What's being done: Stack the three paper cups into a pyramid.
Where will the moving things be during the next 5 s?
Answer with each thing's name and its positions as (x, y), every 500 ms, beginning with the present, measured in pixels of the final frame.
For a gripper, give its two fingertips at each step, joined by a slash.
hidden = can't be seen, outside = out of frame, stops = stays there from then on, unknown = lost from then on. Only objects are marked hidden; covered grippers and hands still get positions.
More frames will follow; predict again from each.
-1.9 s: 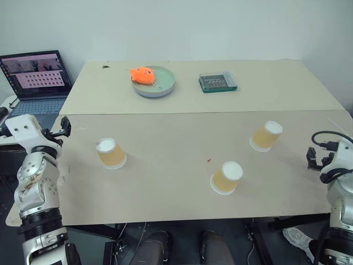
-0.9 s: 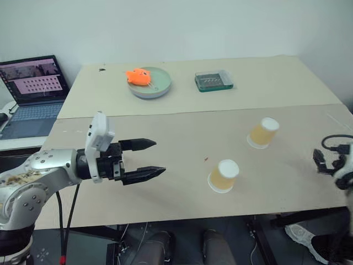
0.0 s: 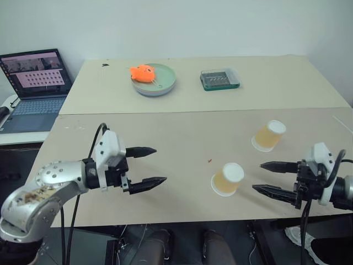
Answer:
yellow and white paper cup: (228, 179) (226, 177) (224, 175) (222, 172) (213, 158) (188, 150) (170, 144) (173, 141) (171, 143) (169, 146) (167, 147)
yellow and white paper cup: (269, 136) (266, 135) (265, 134) (264, 134) (261, 132) (259, 132) stops
yellow and white paper cup: hidden (111, 153) (110, 154) (109, 154) (106, 155) (104, 156) (102, 157) stops
left gripper: (157, 151)/(167, 178) (162, 162)/(170, 192) (161, 161)/(170, 191) (160, 160)/(170, 190) (160, 160)/(170, 189) (159, 162)/(170, 190) (158, 163)/(169, 192) (158, 163)/(169, 192) (160, 159)/(170, 187) (162, 154)/(172, 182) (162, 153)/(172, 181)
right gripper: (252, 186)/(260, 166) (246, 188)/(253, 168) (234, 182)/(242, 163) (223, 175)/(232, 158) (208, 157)/(220, 141) (181, 149)/(189, 133) (162, 143)/(169, 127) (168, 135)/(176, 116) (205, 133)/(218, 123) (241, 131)/(259, 129) (255, 125)/(274, 127)

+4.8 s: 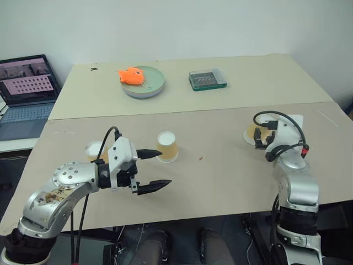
yellow and white paper cup: (258, 130) (258, 129) (260, 127) (256, 117) (225, 138) (204, 146) (192, 147) (185, 148) (185, 149) (186, 149) (188, 149)
left gripper: (163, 153)/(172, 181) (161, 154)/(171, 182) (160, 155)/(170, 183) (160, 155)/(171, 182) (160, 155)/(171, 182) (158, 155)/(169, 182) (158, 154)/(169, 181) (158, 153)/(170, 181) (158, 154)/(170, 181) (148, 145)/(163, 170) (114, 133)/(140, 146)
right gripper: (256, 129)/(275, 131) (253, 119)/(272, 121) (253, 114)/(270, 113) (250, 106)/(268, 104) (219, 134)/(231, 121) (195, 148)/(203, 131) (183, 149)/(189, 132) (176, 151)/(181, 132) (176, 150)/(181, 130) (202, 145)/(209, 124) (223, 153)/(227, 129)

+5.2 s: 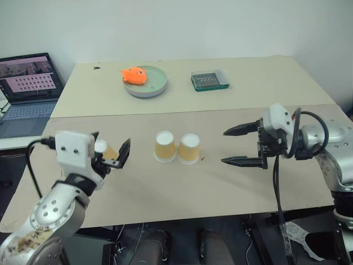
yellow and white paper cup: (105, 155) (107, 154) (108, 153) (109, 153) (110, 153) (118, 128) (167, 89) (180, 102) (177, 114) (175, 124) (179, 125)
left gripper: (98, 132)/(130, 139) (78, 150)/(111, 152) (85, 150)/(114, 151) (92, 144)/(116, 146) (99, 139)/(118, 142) (108, 111)/(128, 115) (165, 66)/(183, 77) (186, 79)/(198, 95) (187, 93)/(194, 111) (189, 108)/(192, 123) (194, 108)/(196, 123)
right gripper: (221, 160)/(223, 134) (218, 160)/(220, 135) (216, 158)/(219, 132) (216, 156)/(220, 130) (217, 154)/(221, 128) (216, 149)/(223, 122) (215, 140)/(226, 116) stops

